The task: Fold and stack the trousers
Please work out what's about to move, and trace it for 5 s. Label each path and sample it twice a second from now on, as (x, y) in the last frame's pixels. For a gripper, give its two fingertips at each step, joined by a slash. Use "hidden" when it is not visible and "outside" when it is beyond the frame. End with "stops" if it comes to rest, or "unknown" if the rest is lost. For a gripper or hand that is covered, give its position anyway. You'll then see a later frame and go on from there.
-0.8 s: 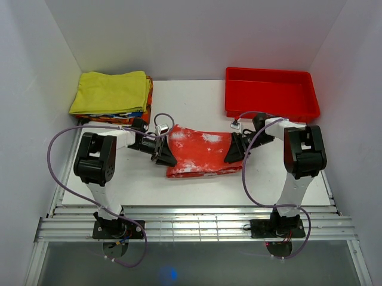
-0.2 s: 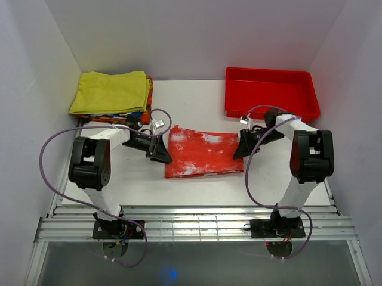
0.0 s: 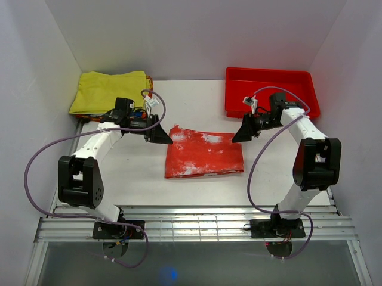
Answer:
red and white trousers: (203, 153) (203, 154) (202, 152) (202, 152) (202, 152) (201, 151) (199, 152) (198, 153) (199, 149) (188, 118) (162, 87)
robot's left gripper: (171, 141)/(173, 142) (175, 141)/(179, 137) (158, 120)/(167, 118) (133, 132)/(143, 126) (139, 152)/(147, 142) (142, 161)/(150, 150) (163, 164)/(173, 153) (176, 161)/(183, 150) (182, 151)/(183, 149) (173, 106)/(175, 107) (148, 83)/(151, 84)
robot's right gripper: (231, 141)/(236, 138) (224, 142)/(228, 142) (226, 132)/(233, 125) (202, 171)/(205, 155) (197, 179)/(198, 165) (195, 166)/(196, 164) (193, 164)/(193, 162) (190, 165)/(190, 163) (188, 167)/(192, 159) (218, 141)/(229, 127) (221, 148)/(232, 135)

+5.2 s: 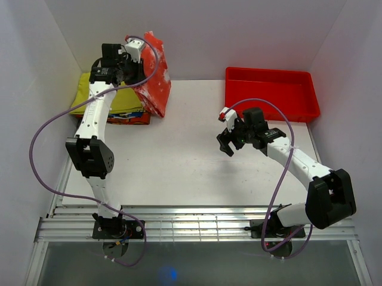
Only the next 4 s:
red and white trousers: (152, 77) (142, 74) (135, 74) (131, 77) (126, 79) (120, 85) (117, 87) stops
robot's left gripper: (144, 79)/(147, 80) (134, 75)/(137, 75) (128, 73)/(131, 74) (126, 67)/(129, 67) (113, 75)/(116, 75) (102, 99)/(104, 99) (83, 92)/(99, 93) (74, 69)/(87, 70) (124, 119)/(135, 120)
robot's right gripper: (220, 148)/(232, 135) (221, 149)/(232, 135) (221, 150)/(231, 136) (221, 150)/(231, 136) (221, 150)/(231, 137) (220, 152)/(231, 139) (221, 154)/(231, 141) (221, 154)/(231, 141) (231, 148)/(244, 137)

